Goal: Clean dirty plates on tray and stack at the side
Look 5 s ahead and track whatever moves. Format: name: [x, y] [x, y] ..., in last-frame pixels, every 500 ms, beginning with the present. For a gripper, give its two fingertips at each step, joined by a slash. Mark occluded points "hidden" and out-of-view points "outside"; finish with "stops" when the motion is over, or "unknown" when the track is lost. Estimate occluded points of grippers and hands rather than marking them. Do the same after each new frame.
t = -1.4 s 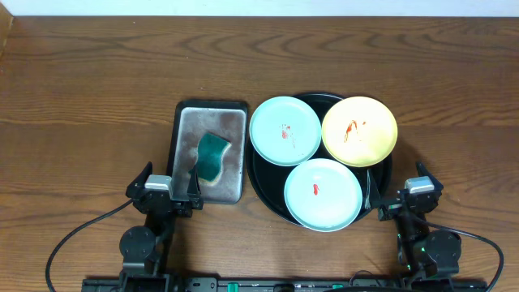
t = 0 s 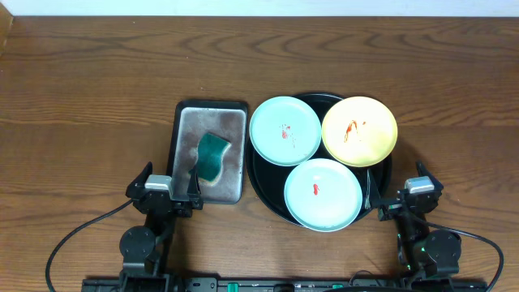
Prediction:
robot's left gripper: [155, 164]/[197, 170] [155, 164]/[197, 170] [156, 170]/[197, 175] [154, 172]/[196, 173] [163, 146]/[204, 148] [195, 137]/[227, 142] [200, 153]/[222, 156] [211, 155]/[212, 156] [200, 153]/[223, 156] [203, 156]/[219, 157] [210, 155]/[212, 155]
robot's right gripper: [370, 170]/[415, 163] [370, 170]/[415, 163] [366, 173]/[409, 165] [361, 169]/[402, 161] [350, 168]/[388, 158] stops

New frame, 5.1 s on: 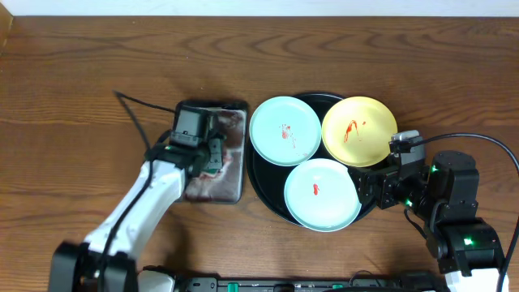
green and yellow sponge: [212, 154] [212, 158] [213, 161] [213, 159] [215, 163] [216, 159] [217, 140] [215, 121] stops
robot's left gripper: [209, 149]/[211, 149] [207, 160]/[216, 157] [211, 158]/[213, 158] [208, 154]/[210, 154] [217, 161]/[219, 161] [216, 155]/[218, 155] [220, 139]/[222, 139] [216, 119]/[217, 119] stops
robot's right gripper: [350, 168]/[387, 158] [350, 168]/[387, 158] [350, 168]/[387, 158] [348, 172]/[385, 164] [345, 180]/[369, 179] [350, 186]/[355, 186] stops

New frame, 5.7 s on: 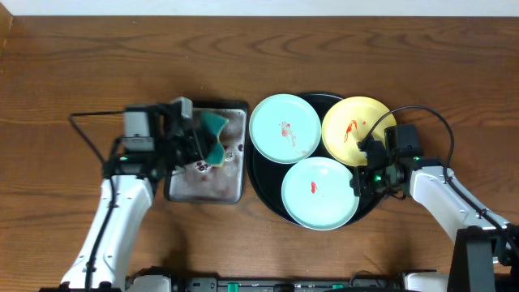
green and yellow sponge: [213, 139] [221, 148] [263, 144] [321, 175] [302, 164] [298, 169] [283, 169] [252, 162] [221, 156] [222, 158] [223, 161]
light blue plate: [320, 194] [320, 194] [316, 193] [316, 193] [315, 193] [315, 193] [317, 192] [319, 191] [322, 191] [328, 168] [334, 146]
robot's left gripper: [214, 138]/[216, 138] [220, 149]/[222, 149] [266, 145]/[268, 146] [325, 185]/[327, 186] [304, 168]/[306, 168] [320, 182]/[323, 183] [295, 162]/[297, 162] [228, 148]/[231, 148] [223, 155]/[225, 154] [212, 153]/[231, 151] [207, 169]/[229, 167]
robot's right gripper: [352, 183]/[352, 183] [352, 185]/[352, 185] [348, 185]/[348, 185] [348, 185]/[348, 185] [348, 185]/[348, 185] [348, 185]/[348, 185] [346, 185]/[350, 184] [347, 188]/[347, 188] [356, 180]/[356, 180] [382, 145]/[382, 145] [368, 133]/[368, 133]

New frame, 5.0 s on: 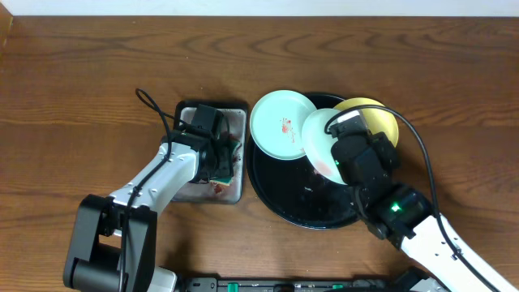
light blue plate: [334, 146] [336, 140] [336, 140] [336, 140] [336, 140] [336, 140] [337, 140] [343, 130] [347, 131] [386, 122] [434, 125]
robot's left gripper: [207, 169]/[229, 167] [216, 169]/[221, 168] [209, 166]/[227, 165] [203, 178]/[227, 176] [216, 178]/[218, 178] [205, 159]/[228, 157] [206, 160]/[229, 159] [207, 160]/[228, 159] [216, 163]/[219, 163] stops
robot's right gripper: [368, 133]/[368, 133] [368, 129]/[368, 129] [369, 129]/[369, 129] [369, 129]/[369, 129] [369, 129]/[369, 129] [369, 129]/[369, 129] [369, 128]/[369, 128] [371, 120]/[371, 120] [371, 123]/[371, 123] [422, 125]/[422, 125] [471, 150]/[471, 150]

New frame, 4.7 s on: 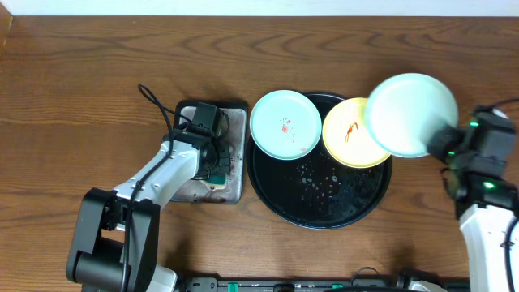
green and yellow sponge: [215, 162] [215, 162] [215, 162] [215, 162] [215, 162] [215, 162] [215, 162] [209, 149] [214, 156] [217, 161] [211, 149]
light blue plate: [411, 115] [448, 131] [435, 142] stops
yellow plate: [360, 132] [360, 132] [360, 132] [360, 132] [360, 132] [356, 134] [360, 144] [345, 162] [340, 170] stops
robot's left gripper: [216, 163]/[219, 163] [216, 163]/[219, 163] [216, 163]/[219, 163] [216, 163]/[219, 163] [216, 163]/[219, 163] [216, 163]/[219, 163] [216, 163]/[219, 163] [206, 144]/[208, 144] [212, 158]/[223, 157] [219, 159]/[221, 159] [209, 144]/[211, 143]
robot's right gripper: [449, 134]/[449, 134] [474, 160]/[474, 160] [460, 145]/[470, 163] [394, 123]/[413, 129] [384, 130]/[397, 131] [391, 132]/[391, 132] [406, 136]/[406, 136] [380, 157]/[380, 157] [377, 165]/[377, 165] stops

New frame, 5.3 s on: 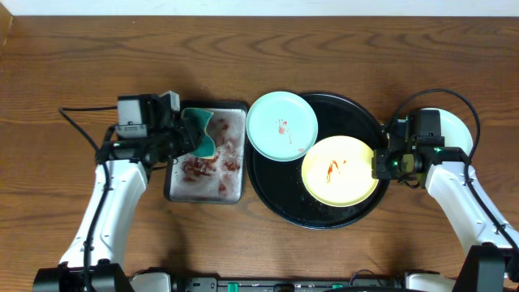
green and yellow sponge: [200, 133] [203, 125] [206, 119] [206, 119] [208, 123] [220, 143] [273, 153] [326, 164] [331, 173] [323, 162] [333, 173]
yellow plate: [340, 171] [340, 171] [340, 171] [340, 171] [339, 172] [333, 178] [333, 178] [333, 178] stops
robot's left gripper: [201, 131]/[203, 130] [206, 125]/[207, 125] [207, 118]/[208, 118] [207, 118]/[208, 118] [207, 118]/[208, 118] [221, 141]/[223, 141] [267, 147]/[269, 148] [337, 162]/[339, 163] [330, 180]/[332, 180] [335, 157]/[337, 157] [332, 176]/[334, 176]
robot's right gripper: [377, 164]/[377, 164] [377, 164]/[377, 164] [377, 164]/[377, 164] [377, 164]/[377, 164] [376, 165]/[376, 165] [369, 177]/[369, 177] [369, 177]/[369, 177] [369, 178]/[369, 178] stops

